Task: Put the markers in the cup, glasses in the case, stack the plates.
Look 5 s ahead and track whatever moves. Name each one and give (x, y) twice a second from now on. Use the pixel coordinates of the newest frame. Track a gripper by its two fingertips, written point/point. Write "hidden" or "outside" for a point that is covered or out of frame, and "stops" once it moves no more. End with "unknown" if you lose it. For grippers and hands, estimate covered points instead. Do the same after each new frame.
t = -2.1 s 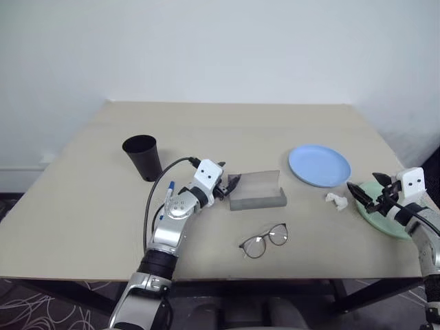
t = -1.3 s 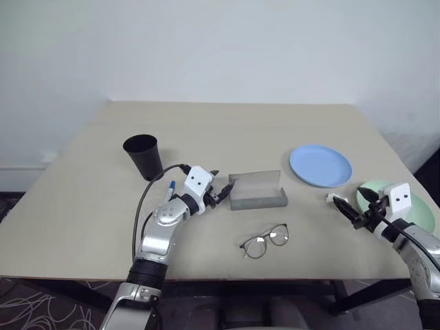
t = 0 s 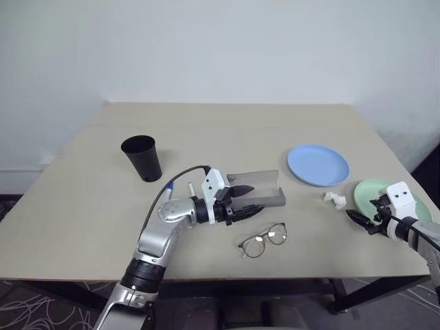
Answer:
green plate: (395, 208) (395, 208) (389, 184) (382, 155) (353, 151) (334, 157) (316, 162) stops
crumpled white tissue: (336, 201) (336, 201) (334, 200) (331, 199) (331, 199) (331, 199) (331, 199) (331, 199) (332, 198) (332, 193) (330, 176)
left gripper: (254, 188)/(265, 206) (256, 188)/(267, 206) (255, 186)/(266, 204) (254, 184)/(266, 201) stops
right gripper: (346, 210)/(370, 201) (349, 211)/(366, 206) (351, 189)/(360, 186) (351, 162)/(355, 159) (328, 162)/(333, 157) (313, 168)/(320, 159) (298, 173)/(307, 162) (324, 188)/(334, 177) (325, 200)/(333, 191) (329, 196)/(333, 192) (328, 178)/(331, 175)

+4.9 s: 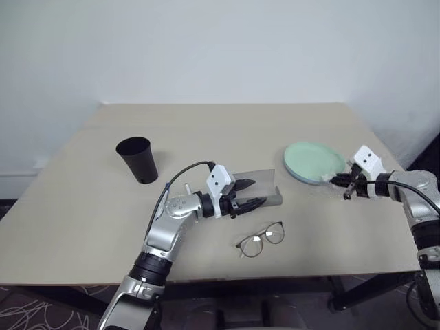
crumpled white tissue: (331, 179) (324, 166) (315, 169) stops
dark-framed glasses: (261, 240) (261, 240) (261, 240) (261, 240) (261, 240) (261, 240) (261, 240) (261, 240) (262, 238) (264, 233) (262, 188)
left gripper: (256, 181)/(267, 198) (256, 181)/(267, 199) (255, 181)/(267, 198) (252, 188)/(261, 204) (256, 197)/(262, 217) (261, 208)/(265, 228) (263, 214)/(266, 233) (262, 221)/(264, 239) (263, 230)/(264, 233) (265, 225)/(265, 228) (263, 179)/(264, 182)
right gripper: (329, 181)/(333, 177) (320, 168)/(324, 166) (313, 172)/(326, 159) (304, 175)/(313, 156) (297, 195)/(304, 178) (295, 205)/(301, 188) stops

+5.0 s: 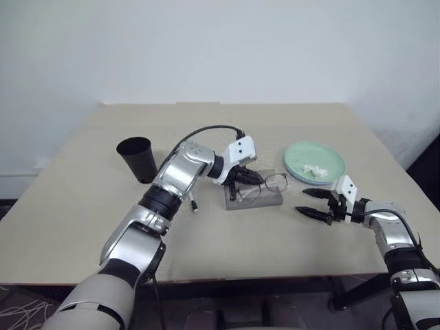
dark-framed glasses: (262, 188) (256, 185) (254, 192) (253, 199) (254, 202) (254, 204) (254, 204) (254, 204) hidden hidden hidden
gray glasses case: (252, 190) (253, 191) (253, 192) (254, 192) (254, 196) (254, 199) (254, 199) (254, 201) (254, 206) stops
left gripper: (263, 179)/(264, 182) (258, 179)/(258, 182) (257, 187)/(257, 190) (256, 195)/(256, 199) (255, 195)/(256, 202) (262, 183)/(264, 200) (263, 162)/(266, 175) (254, 173)/(255, 177) (255, 188)/(256, 192) (252, 185)/(254, 188) (223, 154)/(227, 156)

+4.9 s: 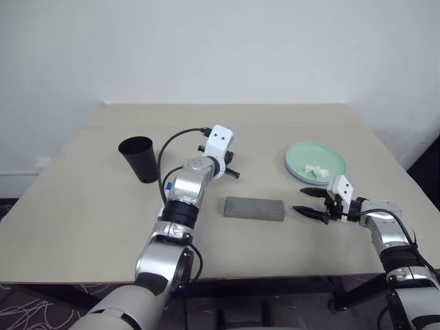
white marker with black cap: hidden hidden hidden hidden hidden hidden (139, 110) (133, 117) (130, 123) (130, 125) hidden
left gripper: (230, 153)/(234, 155) (200, 163)/(206, 164) (188, 182)/(202, 183) (186, 194)/(197, 194) (190, 193)/(194, 193) (176, 141)/(181, 141) (144, 115)/(149, 115) (131, 119)/(136, 119) (128, 124)/(133, 124) (128, 127)/(136, 128) (127, 131)/(145, 132)
right gripper: (292, 207)/(300, 190) (291, 206)/(298, 189) (291, 206)/(298, 189) (291, 206)/(298, 188) (291, 205)/(298, 188) (290, 204)/(297, 187) (290, 199)/(297, 183) (290, 188)/(297, 173) (288, 179)/(296, 163) (286, 175)/(294, 157) (286, 170)/(292, 152)

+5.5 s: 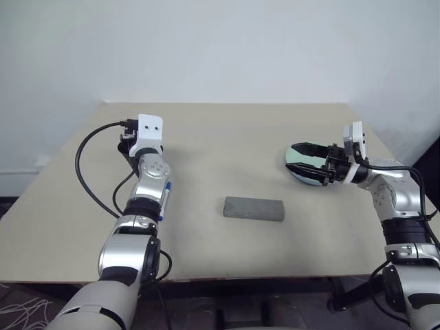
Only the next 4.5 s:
white marker with blue cap: (164, 201) hidden hidden hidden (167, 201) (178, 177) (145, 116) (133, 110) hidden (143, 153)
left gripper: (126, 134)/(153, 137) (151, 115)/(168, 117) (154, 159)/(170, 160) (152, 190)/(168, 190) (161, 197)/(169, 197) (174, 171)/(180, 171) (142, 114)/(147, 114) (130, 110)/(136, 110) (121, 108)/(146, 114) (153, 102)/(182, 106)

